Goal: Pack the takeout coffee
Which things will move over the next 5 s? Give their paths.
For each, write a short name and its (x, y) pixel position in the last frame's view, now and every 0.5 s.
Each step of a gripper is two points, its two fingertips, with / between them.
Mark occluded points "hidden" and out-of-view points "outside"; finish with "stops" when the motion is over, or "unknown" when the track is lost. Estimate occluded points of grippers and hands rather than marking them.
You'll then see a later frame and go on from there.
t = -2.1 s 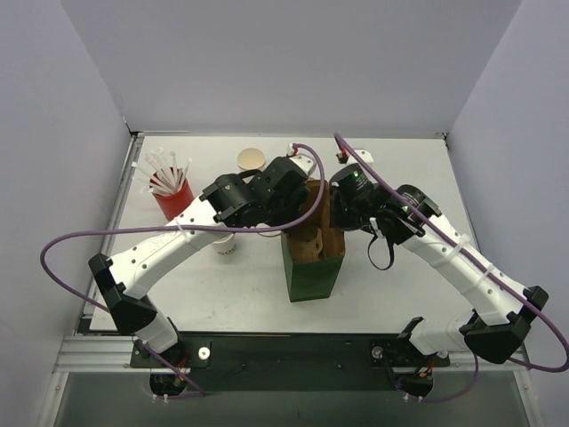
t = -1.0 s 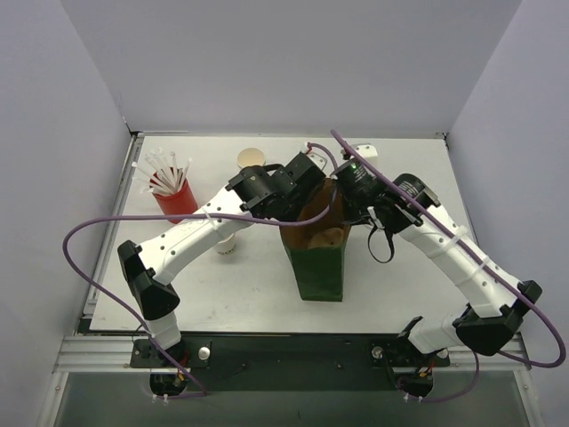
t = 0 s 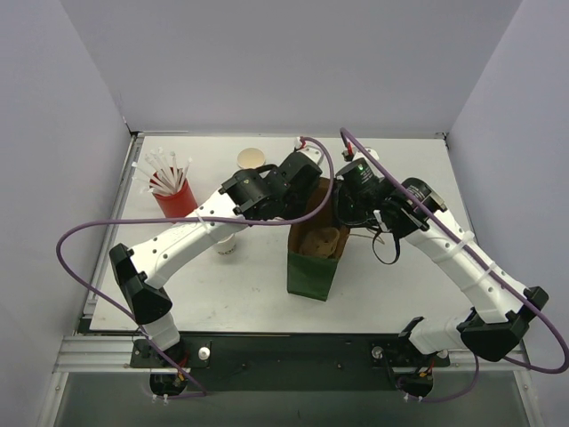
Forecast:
robot's left gripper: (293, 208)/(299, 211) (282, 184)/(303, 191) (207, 195)/(238, 197) (206, 219)/(235, 217) (203, 225)/(230, 220) (203, 227)/(232, 223) stops
robot's right gripper: (334, 217)/(354, 216) (336, 211)/(357, 211) (344, 209)/(373, 209) (343, 217)/(375, 216) stops

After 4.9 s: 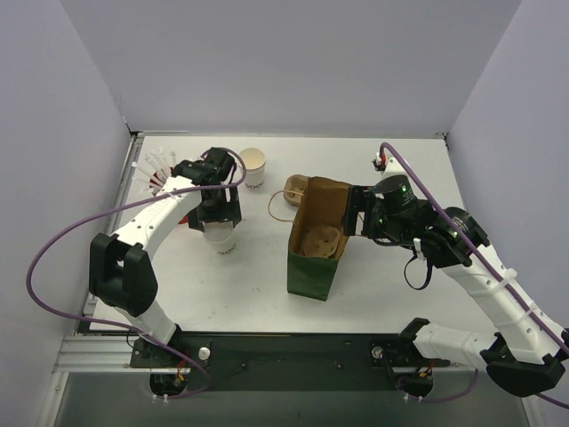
white lidded coffee cup: (221, 236) (221, 236) (221, 236) (221, 236) (219, 233) (215, 222) (211, 181) (230, 166) (271, 172) (298, 187) (306, 199)
robot's left gripper: (203, 230)/(233, 225) (203, 229)/(233, 225) (204, 233)/(233, 229) (205, 232)/(232, 228) (204, 231)/(231, 227) (199, 223)/(227, 220) (194, 185)/(224, 181) (208, 166)/(240, 165) (238, 164)/(268, 171) (270, 183)/(298, 196) (278, 192)/(306, 205)
robot's right gripper: (344, 220)/(375, 219) (344, 219)/(376, 219) (344, 220)/(375, 220) (344, 222)/(376, 221) (344, 222)/(376, 222) (346, 220)/(378, 221) (348, 215)/(379, 216) (353, 211)/(384, 214) (362, 198)/(391, 204) (349, 195)/(368, 200) (356, 203)/(376, 208)

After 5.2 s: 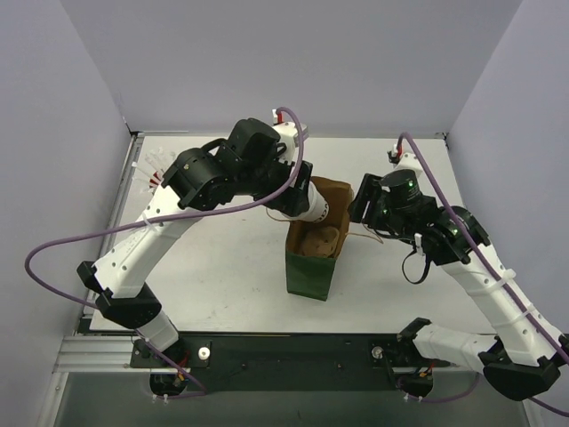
green paper bag: (317, 238) (317, 238) (317, 228) (312, 226) (308, 228) (304, 233) (299, 239) (297, 243) stops
white lidded coffee cup: (307, 201) (309, 200) (310, 201) (306, 214) (303, 224) (302, 224) (296, 229) (292, 240) (292, 243) stops
brown pulp cup carrier: (317, 248) (317, 248) (325, 241) (321, 239) hidden hidden (300, 246) hidden hidden hidden hidden
robot's left gripper: (280, 193)/(307, 206) (282, 193)/(309, 206) (286, 192)/(315, 204) (289, 209)/(318, 217) (291, 219)/(319, 227) (287, 212)/(315, 221) (280, 223)/(308, 236) (278, 235)/(304, 248) (278, 239)/(303, 253) stops
robot's right gripper: (351, 207)/(372, 211) (347, 218)/(356, 220) (343, 202)/(346, 202) (343, 202)/(346, 202) (337, 207)/(340, 207) (332, 212)/(335, 213) (329, 224)/(332, 226) (328, 223)/(330, 225) (330, 221)/(337, 225) (329, 220)/(341, 226) (336, 214)/(356, 221)

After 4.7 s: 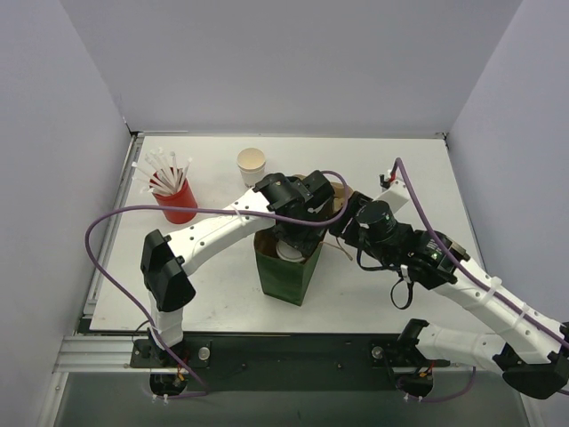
green paper bag: (296, 244) (295, 243) (294, 242) (295, 240) (294, 239) (295, 236) (296, 234) (296, 233) (295, 232) stops
robot's left gripper: (279, 240)/(304, 254) (279, 241)/(304, 255) (277, 242)/(303, 256) (276, 244)/(301, 259) (274, 246)/(299, 261) (272, 249)/(296, 264) (272, 250)/(295, 265) (272, 249)/(295, 265) (272, 248)/(296, 264) (272, 244)/(296, 260) (273, 242)/(297, 257)
robot's right gripper: (329, 219)/(346, 226) (347, 205)/(363, 210) (328, 208)/(339, 210) (332, 208)/(335, 209) stops

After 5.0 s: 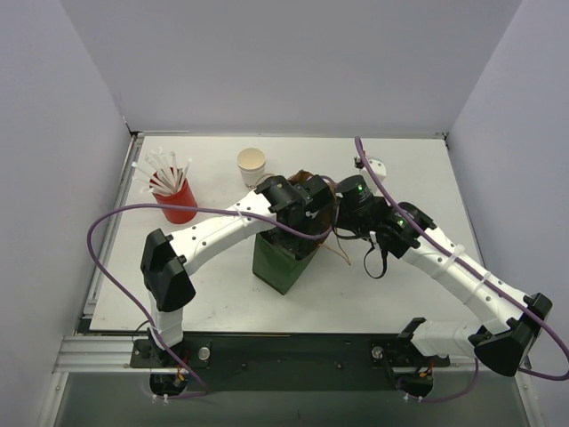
green paper bag: (291, 233) (290, 237) (291, 239) (294, 239) (297, 238) (328, 244) (359, 249) (353, 243) (346, 237) stops
white lidded coffee cup: hidden (286, 230) (286, 224) (290, 212) (295, 200) (272, 199) (251, 220) (254, 241) (258, 262) stops
brown pulp cup carrier: hidden (294, 250) (296, 250) (298, 250) (301, 250) (333, 252) (366, 255) (356, 251) (347, 247) (345, 248) (343, 249)
robot's left gripper: (273, 241)/(297, 257) (274, 231)/(300, 246) (268, 219)/(296, 234) (270, 212)/(299, 226) (263, 204)/(293, 218) (228, 188)/(262, 196) (230, 227)/(260, 234) (239, 253)/(265, 262) (242, 257)/(268, 267) (243, 251)/(269, 260) (241, 249)/(270, 259)
robot's right gripper: (331, 211)/(334, 212) (331, 211)/(334, 212) (331, 212)/(333, 212) (332, 213)/(335, 213) (336, 212)/(339, 213) (349, 211)/(352, 212) (386, 209)/(389, 211) (376, 195)/(379, 196) (373, 197)/(375, 198) stops

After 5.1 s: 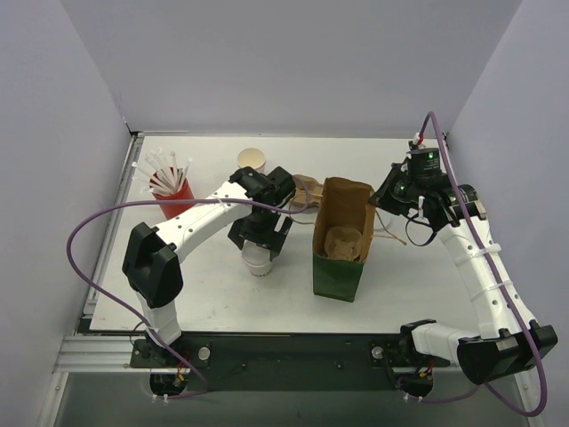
green paper bag: (343, 239) (342, 240) (341, 241) (340, 241) (340, 241) (340, 241) (340, 241) (340, 241) (337, 242) (331, 243) (334, 238)
white lidded coffee cup: (258, 258) (257, 257) (257, 257) (257, 258) (257, 258) (257, 258) (258, 257) (258, 256) (255, 243) (250, 221) (246, 200)
brown pulp cup carrier: (342, 249) (339, 250) (338, 250) (337, 250) (337, 250) (337, 250) (336, 250) (336, 250) (333, 251) (327, 252) (336, 249)
robot's left gripper: (242, 248)/(271, 259) (238, 247)/(267, 254) (240, 247)/(270, 253) (240, 245)/(270, 251) (240, 248)/(270, 253) (240, 250)/(269, 255) (241, 248)/(270, 253) (241, 249)/(270, 254) (239, 248)/(267, 253) (230, 219)/(261, 222) (224, 191)/(257, 192)
robot's right gripper: (370, 200)/(373, 201) (370, 202)/(372, 204) (370, 203)/(372, 204) (370, 203)/(372, 204) (368, 204)/(370, 205) (368, 204)/(370, 205) (368, 204)/(370, 205) (367, 204)/(369, 205) (367, 204)/(369, 205) (358, 204)/(360, 205) (360, 187)/(363, 188)

